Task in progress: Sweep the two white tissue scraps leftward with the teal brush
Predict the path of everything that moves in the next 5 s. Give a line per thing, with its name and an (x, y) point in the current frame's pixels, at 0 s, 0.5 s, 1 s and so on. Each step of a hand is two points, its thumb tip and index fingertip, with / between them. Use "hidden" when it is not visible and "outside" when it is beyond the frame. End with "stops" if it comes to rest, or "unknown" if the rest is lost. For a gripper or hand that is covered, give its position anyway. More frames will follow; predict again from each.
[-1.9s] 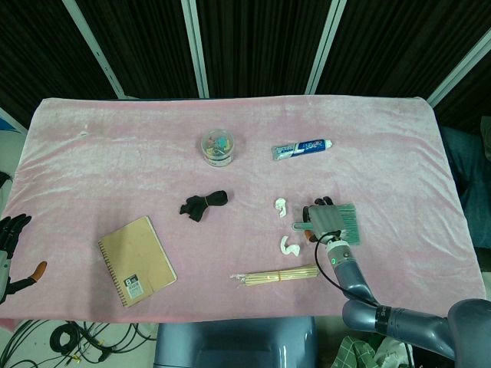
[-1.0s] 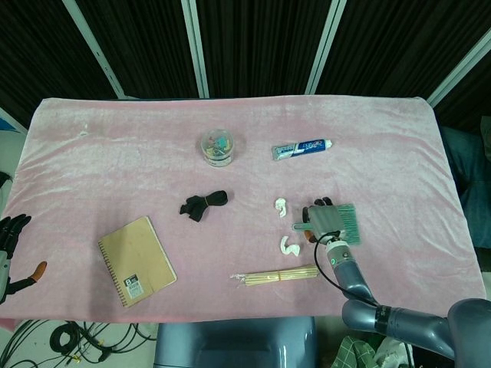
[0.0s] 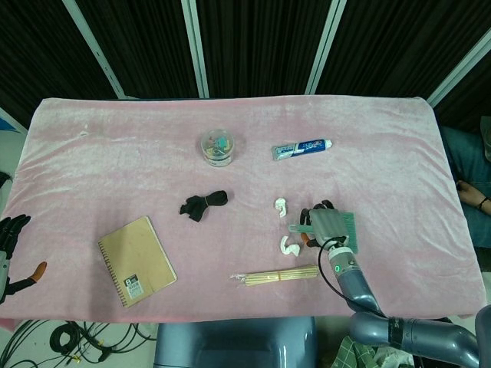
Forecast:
teal brush: (328, 232) (304, 243) (292, 237) (278, 239) (257, 237) (290, 198) (298, 191) (291, 198) (282, 205) (270, 211) (250, 223)
curved white tissue scrap: (289, 246) (289, 246) (289, 246) hidden (255, 251) stops
right robot hand: (302, 232)/(302, 224) (288, 239)/(290, 230) (277, 230)/(279, 222) (263, 233)/(266, 224) (253, 222)/(255, 214) (287, 185)/(291, 177) (295, 179)/(298, 171) (286, 186)/(290, 179) (270, 200)/(272, 192) (256, 204)/(259, 195) (239, 214)/(240, 204)

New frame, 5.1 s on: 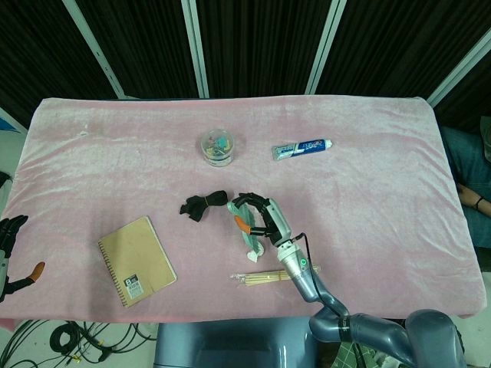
teal brush: (245, 225) (264, 211) (278, 199) (268, 204) (254, 214) (249, 219) (289, 206) (339, 196) (358, 202) (348, 211) (350, 211)
right robot hand: (236, 216)/(236, 206) (252, 204)/(253, 194) (262, 190)/(266, 182) (254, 194)/(257, 187) (241, 204)/(244, 196) (238, 211)/(239, 201) (270, 206)/(272, 196) (314, 203)/(315, 194) (331, 209)/(331, 200) (327, 219)/(326, 210) (322, 222)/(316, 192)

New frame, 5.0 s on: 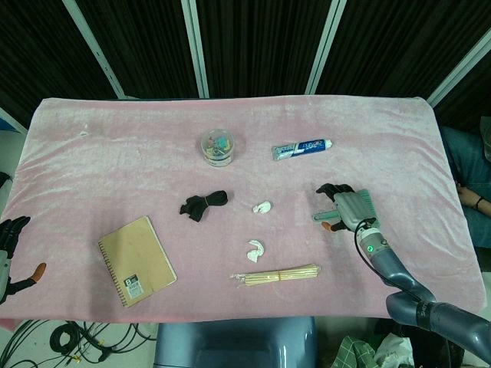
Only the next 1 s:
right robot hand: (322, 222)/(316, 192) (347, 243)/(343, 210) (373, 264)/(369, 227)

